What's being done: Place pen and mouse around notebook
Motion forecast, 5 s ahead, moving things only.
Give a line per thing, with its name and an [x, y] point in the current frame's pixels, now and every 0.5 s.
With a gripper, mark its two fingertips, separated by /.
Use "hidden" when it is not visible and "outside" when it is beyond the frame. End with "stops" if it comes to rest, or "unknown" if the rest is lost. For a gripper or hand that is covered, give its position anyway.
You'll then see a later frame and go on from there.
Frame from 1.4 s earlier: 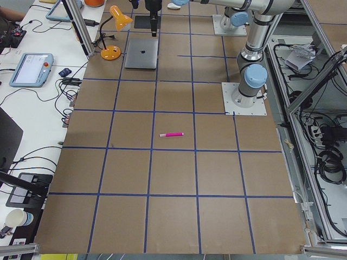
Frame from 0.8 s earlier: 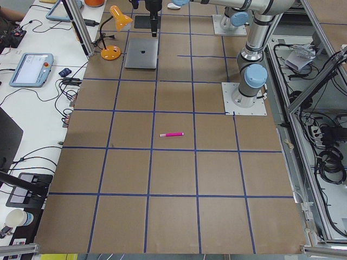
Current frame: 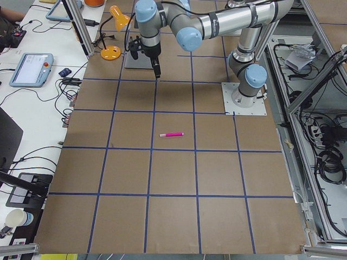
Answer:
pink pen: [172, 134] [172, 134] [172, 134] [172, 134] [172, 134] [172, 134] [171, 121] [170, 102] [170, 82] [170, 63] [173, 56]
white computer mouse: hidden hidden hidden [173, 6] [173, 6] [173, 6] [173, 6] [167, 8] [159, 11] [150, 13] [148, 17]
right gripper: [158, 77]/[157, 72] [163, 102]/[162, 95] [167, 126]/[166, 119] [170, 142]/[169, 135] [170, 140]/[170, 134] [171, 138]/[170, 134] [169, 124]/[168, 120] [169, 105]/[168, 102] [170, 85]/[169, 82] [171, 65]/[169, 62] [174, 56]/[171, 55]
left gripper: outside outside outside outside outside [173, 8]/[173, 4] [173, 8]/[173, 4] [167, 10]/[167, 6] [159, 13]/[159, 8] [151, 16]/[151, 11] [148, 20]/[148, 15]

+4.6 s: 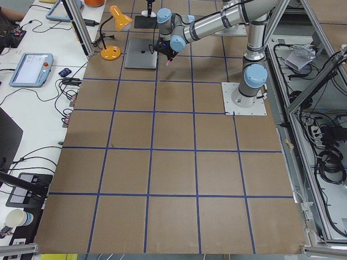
pink pen: [170, 59] [173, 55] [176, 54] stops
white computer mouse: [149, 14] [147, 18] stops
right gripper: [171, 61]/[169, 58] [175, 55]/[172, 55] [177, 54]/[174, 54] [176, 52]/[173, 49] [174, 50]/[171, 46] [171, 49]/[169, 44] [169, 48]/[167, 43] [166, 47]/[165, 42] [163, 45]/[163, 40] [161, 43]/[161, 38] [159, 41]/[158, 36]

